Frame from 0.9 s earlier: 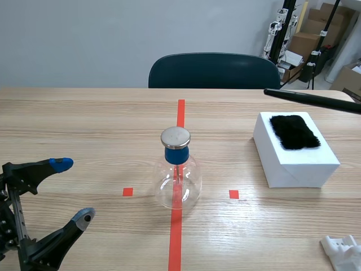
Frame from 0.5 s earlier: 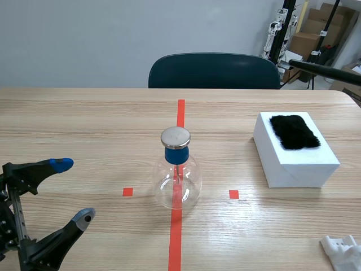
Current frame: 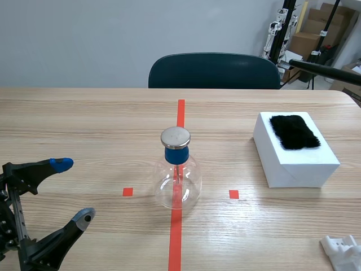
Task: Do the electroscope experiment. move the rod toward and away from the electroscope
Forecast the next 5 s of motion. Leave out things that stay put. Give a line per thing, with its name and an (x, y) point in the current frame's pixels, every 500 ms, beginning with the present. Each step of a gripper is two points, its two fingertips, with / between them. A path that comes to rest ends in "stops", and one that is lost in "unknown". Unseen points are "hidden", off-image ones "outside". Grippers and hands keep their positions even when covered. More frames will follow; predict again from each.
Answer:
black rod: (328, 72) (299, 84) (269, 97) (253, 108) (253, 103) (276, 72) (319, 45) (335, 66) (338, 73) stops
robot's right gripper: outside outside (333, 91)/(336, 84) (320, 101)/(322, 94) (317, 103)/(319, 96) outside outside outside outside outside outside

